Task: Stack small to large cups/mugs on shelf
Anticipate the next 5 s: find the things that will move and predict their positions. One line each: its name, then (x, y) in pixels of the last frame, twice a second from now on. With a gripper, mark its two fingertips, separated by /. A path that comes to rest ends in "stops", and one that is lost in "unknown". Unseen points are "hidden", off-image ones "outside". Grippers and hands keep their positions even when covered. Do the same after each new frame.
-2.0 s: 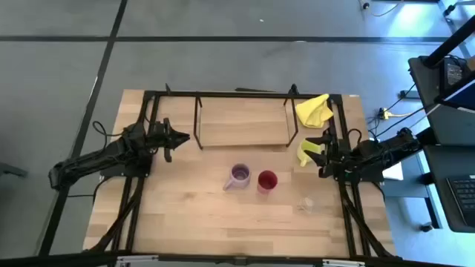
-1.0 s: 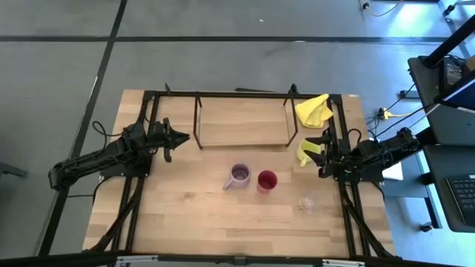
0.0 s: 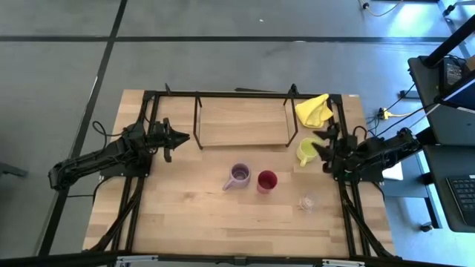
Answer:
robot's left gripper: (190, 136)/(190, 138) (190, 136)/(190, 138) (190, 135)/(190, 137) (190, 135)/(190, 137) (189, 133)/(189, 135) (188, 130)/(188, 132) (188, 128)/(188, 131) (185, 120)/(186, 122) stops
robot's right gripper: (313, 142)/(314, 131) (352, 139)/(353, 125) (405, 112)/(403, 97) (365, 61)/(379, 55) (346, 64)/(360, 57) (322, 97)/(335, 89) (320, 137)/(327, 128) (346, 92)/(355, 82) (394, 170)/(389, 154) (289, 120)/(289, 112) (297, 116)/(300, 112)

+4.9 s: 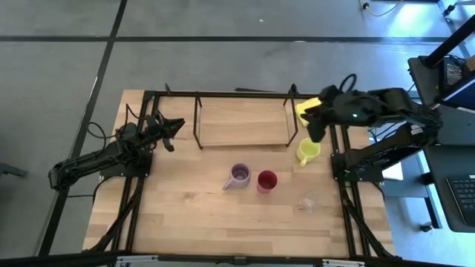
clear plastic cup: (308, 202) (308, 202) (308, 202) (308, 202) (308, 202) (308, 202) (308, 202) (308, 202) (308, 202) (309, 201) (306, 193)
robot's right gripper: (299, 117)/(303, 112) (290, 120)/(290, 115) (299, 108)/(301, 104) (301, 94)/(304, 92) (294, 102)/(295, 101) (325, 136)/(327, 133) (321, 187)/(323, 183) (315, 196)/(320, 191) (314, 196)/(320, 191) (321, 195)/(323, 193) (317, 186)/(317, 186)

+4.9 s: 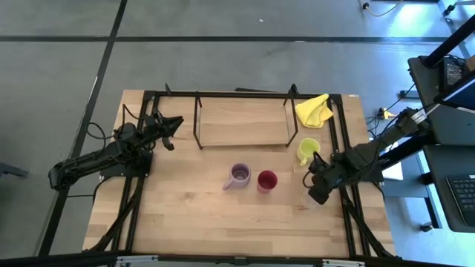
clear plastic cup: (310, 200) (291, 164) (272, 128) (277, 125) stops
robot's left gripper: (183, 117)/(183, 119) (183, 117)/(184, 119) (183, 117)/(183, 119) (183, 117)/(184, 119) (183, 117)/(183, 119) (183, 117)/(184, 119) (183, 117)/(183, 119) (181, 114)/(182, 115) (176, 108)/(177, 110) stops
robot's right gripper: (319, 189)/(320, 189) (296, 156)/(296, 156) (277, 116)/(277, 116) (276, 113)/(276, 113) (280, 112)/(280, 111) (277, 112)/(278, 107) (286, 92)/(289, 87) (317, 119)/(321, 115) (319, 144)/(324, 141) (315, 147)/(320, 144) (316, 144)/(317, 143)

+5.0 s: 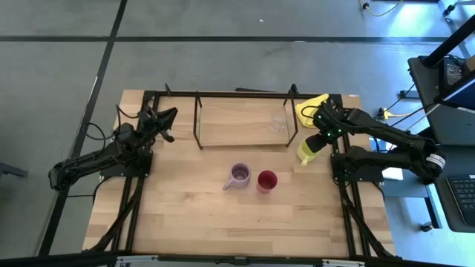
yellow mug: (309, 150) (306, 150) (288, 146) (259, 135) (254, 124) (257, 121) stops
robot's right gripper: (316, 144)/(317, 143) (317, 141)/(317, 141) (296, 141)/(296, 141) (256, 116)/(257, 116) (257, 112)/(257, 112) (262, 107)/(262, 107) (263, 110)/(263, 110) (259, 111)/(260, 110) (264, 113)/(264, 112) stops

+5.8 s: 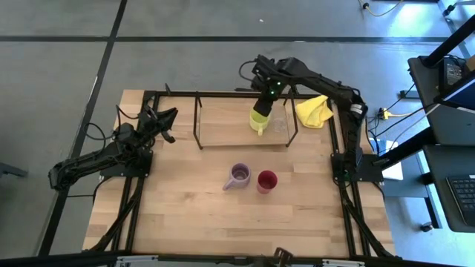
lavender mug: (239, 176) (239, 176) (239, 176) (239, 176) (239, 176) (239, 176) (239, 176) (239, 173) (240, 169) (239, 151) (236, 128)
robot's left gripper: (176, 108)/(178, 110) (176, 108)/(178, 110) (175, 107)/(175, 108) (182, 122)/(182, 124) (216, 140)/(216, 143) (228, 160)/(225, 163) (234, 169)/(230, 172) (234, 172)/(230, 174) (234, 170)/(231, 171) (230, 156)/(230, 156) (225, 126)/(225, 127)
robot's right gripper: (261, 106)/(262, 105) (259, 131)/(260, 129) (258, 135)/(259, 133) (254, 137)/(254, 135) (257, 104)/(258, 103) (287, 74)/(290, 69) (290, 78)/(293, 73) (290, 79)/(294, 73) (290, 79)/(294, 73) (290, 78)/(294, 73) (298, 72)/(302, 66)

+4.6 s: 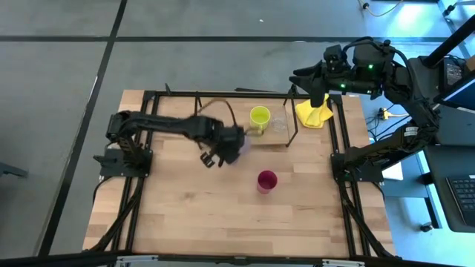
lavender mug: (238, 147) (236, 123) (237, 124) (238, 125) (238, 125) (237, 123) (237, 124) (237, 125) (237, 124) (239, 127) (239, 128)
robot's left gripper: (231, 148)/(230, 149) (226, 128)/(226, 129) (232, 126)/(232, 127) (231, 123)/(231, 123) (232, 126)/(232, 127) (231, 121)/(231, 122) (233, 125)/(233, 127) (232, 127)/(231, 128) (231, 120)/(231, 122) (235, 127)/(234, 129) (235, 127)/(234, 130)
robot's right gripper: (290, 78)/(294, 72) (300, 71)/(305, 65) (305, 72)/(310, 66) (304, 73)/(308, 68) (304, 74)/(308, 69) (304, 76)/(308, 71) stops

